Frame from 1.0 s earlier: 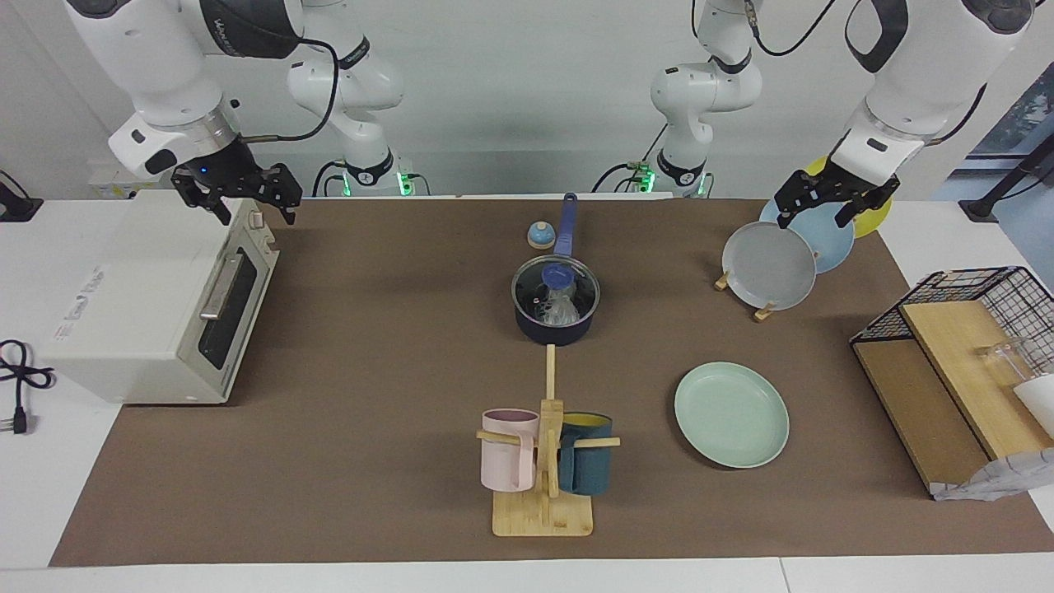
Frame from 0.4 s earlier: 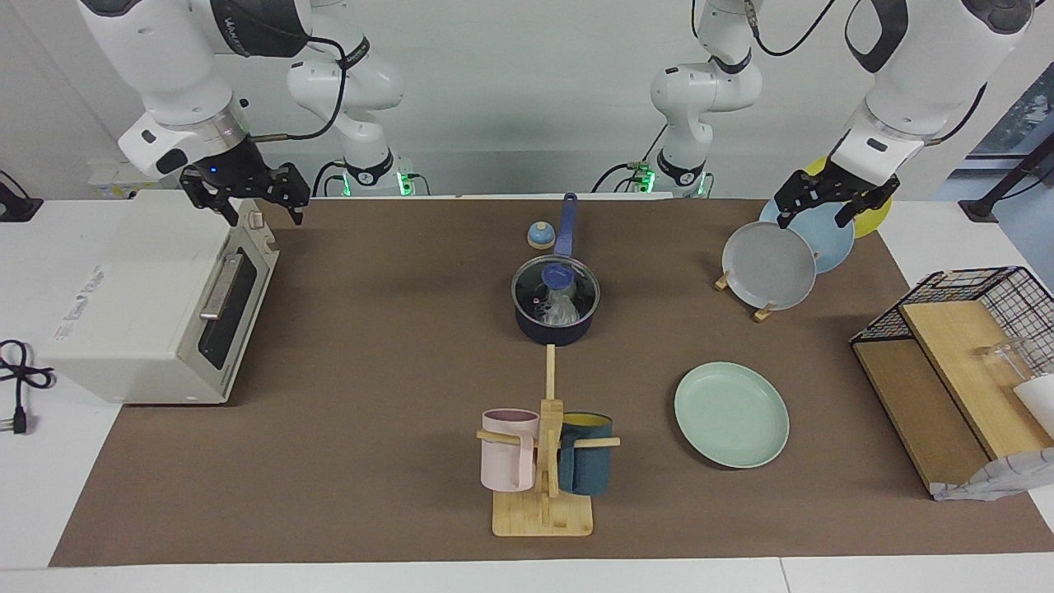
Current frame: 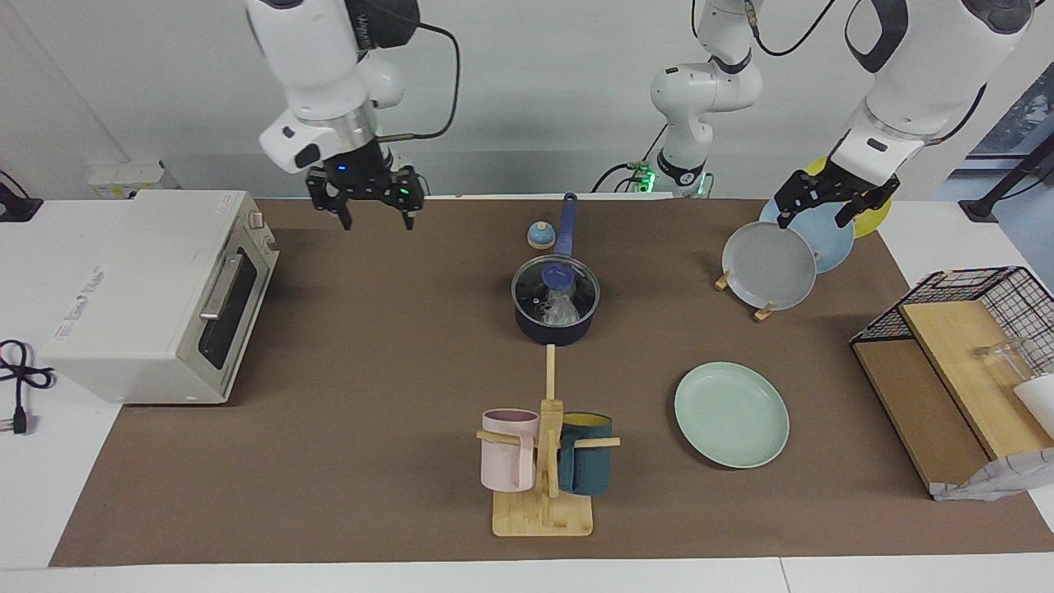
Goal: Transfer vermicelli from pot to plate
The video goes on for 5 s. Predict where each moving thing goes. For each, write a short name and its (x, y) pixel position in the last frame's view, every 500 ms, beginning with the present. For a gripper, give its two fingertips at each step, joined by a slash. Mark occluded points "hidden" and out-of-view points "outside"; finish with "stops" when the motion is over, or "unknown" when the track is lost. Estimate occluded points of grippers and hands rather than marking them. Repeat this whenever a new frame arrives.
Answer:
glass lid with blue knob: (555, 290) (555, 290) (555, 290) (555, 290) (557, 290) (557, 289) (536, 295) (450, 329) (368, 352) (355, 363) (354, 359)
robot's left gripper: (786, 224)/(840, 222) (786, 224)/(840, 222) (786, 224)/(840, 222) (786, 224)/(840, 222) (786, 224)/(840, 222) (785, 224)/(840, 222) (785, 224)/(839, 222) (728, 230)/(782, 228) (579, 264)/(626, 264) (535, 290)/(578, 289) (531, 308)/(573, 306)
robot's right gripper: (349, 226)/(406, 227) (523, 246)/(573, 252) (542, 266)/(588, 270) (540, 271)/(580, 274) (542, 274)/(578, 276) (544, 276)/(575, 277) (529, 277)/(561, 277) (422, 320)/(458, 316) (338, 344)/(373, 338) (338, 351)/(371, 345) (330, 347)/(371, 340)

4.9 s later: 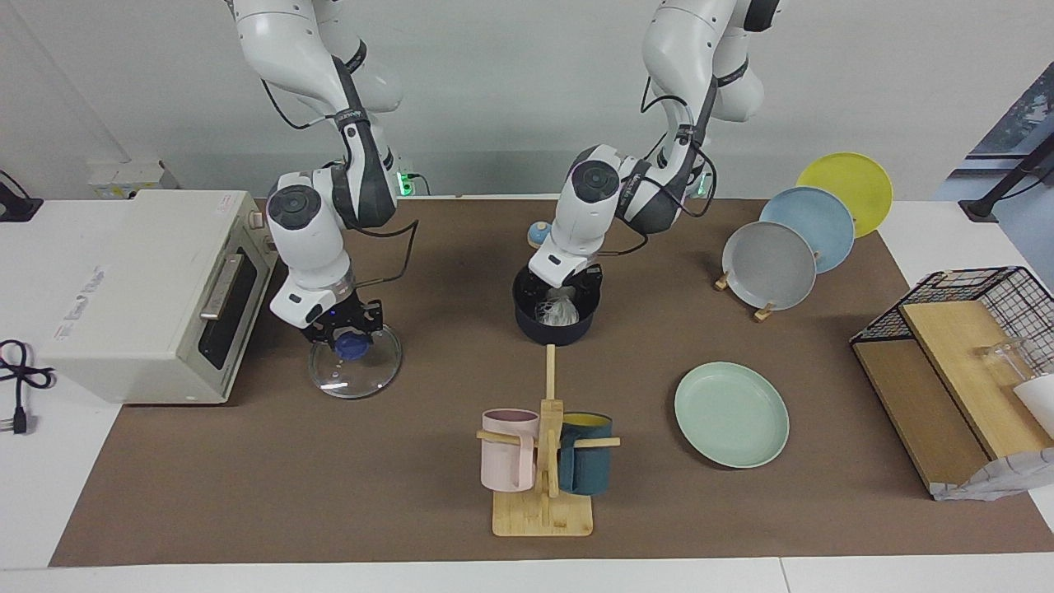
white vermicelli bundle: (560, 306) (558, 307) (565, 301) (637, 303) (732, 346) (739, 402) (734, 417) stops
robot's left gripper: (533, 303)/(575, 302) (537, 311)/(564, 310) (549, 303)/(561, 303) (617, 274)/(630, 273) (743, 331)/(756, 331) (733, 396)/(745, 396) (725, 409)/(743, 410) (756, 353)/(805, 352) (783, 254)/(834, 251) (764, 243)/(817, 239) (780, 230)/(835, 226)
robot's right gripper: (336, 348)/(369, 342) (318, 337)/(367, 329) (255, 259)/(315, 256) (239, 228)/(301, 227) (229, 225)/(290, 226) (217, 229)/(278, 231) (214, 229)/(274, 231) (218, 224)/(279, 225) (217, 213)/(278, 214) (230, 215)/(289, 213) (231, 215)/(291, 213)

